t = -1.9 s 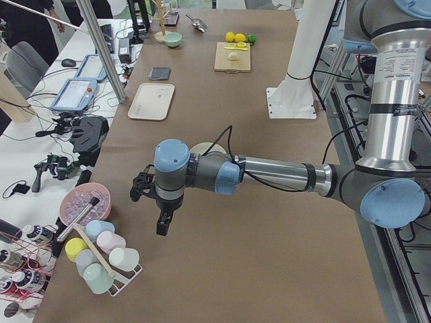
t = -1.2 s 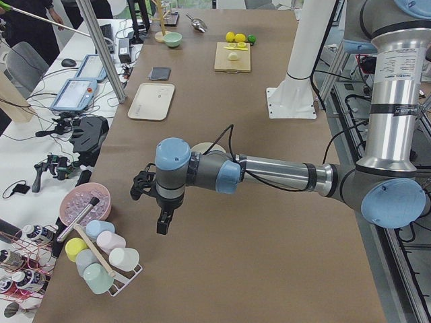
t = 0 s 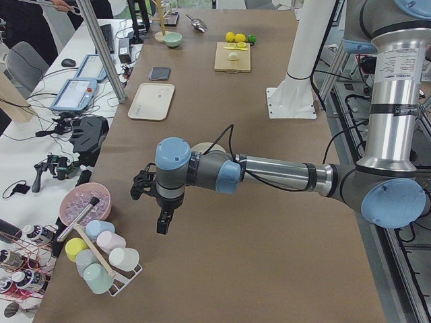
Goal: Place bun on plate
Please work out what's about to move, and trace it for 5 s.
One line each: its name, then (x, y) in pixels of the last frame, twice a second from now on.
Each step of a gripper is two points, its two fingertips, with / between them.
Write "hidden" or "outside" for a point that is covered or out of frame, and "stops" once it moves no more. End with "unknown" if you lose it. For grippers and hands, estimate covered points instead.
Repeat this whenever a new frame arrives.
round cream plate: (207, 159) (207, 159) (207, 159) (207, 159) (207, 159) (207, 159) (207, 159) (207, 158) (204, 149) (198, 135) (192, 121)
robot's left gripper: (164, 231)/(173, 208) (164, 228)/(173, 205) (160, 227)/(170, 205) (161, 214)/(169, 191) (176, 190)/(180, 170) (193, 182)/(195, 165) (201, 180)/(204, 165) (203, 178)/(204, 170) (204, 168)/(204, 167) (201, 161)/(201, 160) (194, 138)/(194, 138)
robot's right gripper: (214, 5)/(213, 0) (213, 5)/(213, 0) (213, 5)/(213, 0) (212, 6)/(211, 1) (208, 7)/(206, 2) (204, 9)/(203, 4) (201, 20)/(201, 16) (203, 29)/(202, 25) (208, 32)/(208, 27) (210, 33)/(210, 28) (214, 45)/(215, 39)

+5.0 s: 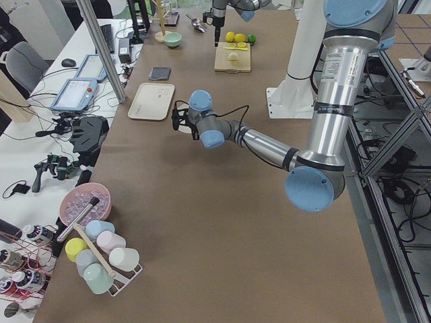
round cream plate: (192, 120) (200, 113) (209, 106) (217, 98) (217, 99) (218, 100) (218, 100) (218, 100) hidden hidden hidden
small pale bun: (233, 57) (233, 57) (233, 57) (233, 57) (233, 57) (232, 56) (231, 55) (230, 56) (226, 60) (224, 67) (222, 78)
robot's left gripper: (194, 136)/(194, 136) (199, 114)/(199, 114) (212, 108)/(212, 108) (221, 110)/(221, 110) (221, 114)/(220, 107) (222, 116)/(219, 103) (221, 115)/(218, 101) (213, 114)/(211, 101) (196, 126)/(197, 113) (182, 141)/(186, 127) (177, 151)/(180, 137)
robot's right gripper: (215, 46)/(215, 40) (223, 55)/(223, 48) (228, 54)/(228, 48) (230, 53)/(230, 46) (232, 56)/(231, 50) (233, 60)/(232, 53) (232, 59)/(232, 56) (229, 57)/(229, 55) (223, 63)/(223, 62) (223, 80)/(223, 79) (220, 91)/(220, 90)

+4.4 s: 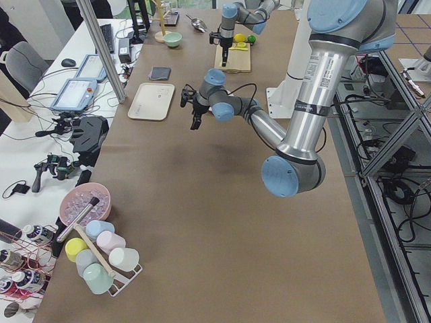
small pale bun: (224, 64) (222, 75) (221, 86) (219, 98) stops
robot's left gripper: (186, 136)/(188, 122) (178, 148)/(182, 134) (177, 162)/(179, 147) (177, 169)/(180, 154) (178, 170)/(180, 155) (180, 173)/(182, 158) (178, 194)/(183, 178) (168, 220)/(175, 199) (174, 236)/(180, 213) (180, 243)/(185, 218) (179, 242)/(185, 218)
robot's right gripper: (224, 75)/(224, 74) (221, 88)/(221, 87) (219, 94)/(219, 93) (218, 100)/(218, 98) (218, 102)/(219, 95) (215, 94)/(216, 85) (212, 60)/(212, 51) (208, 31)/(207, 23) (206, 16)/(205, 10) (207, 10)/(206, 5) (208, 6)/(208, 1)

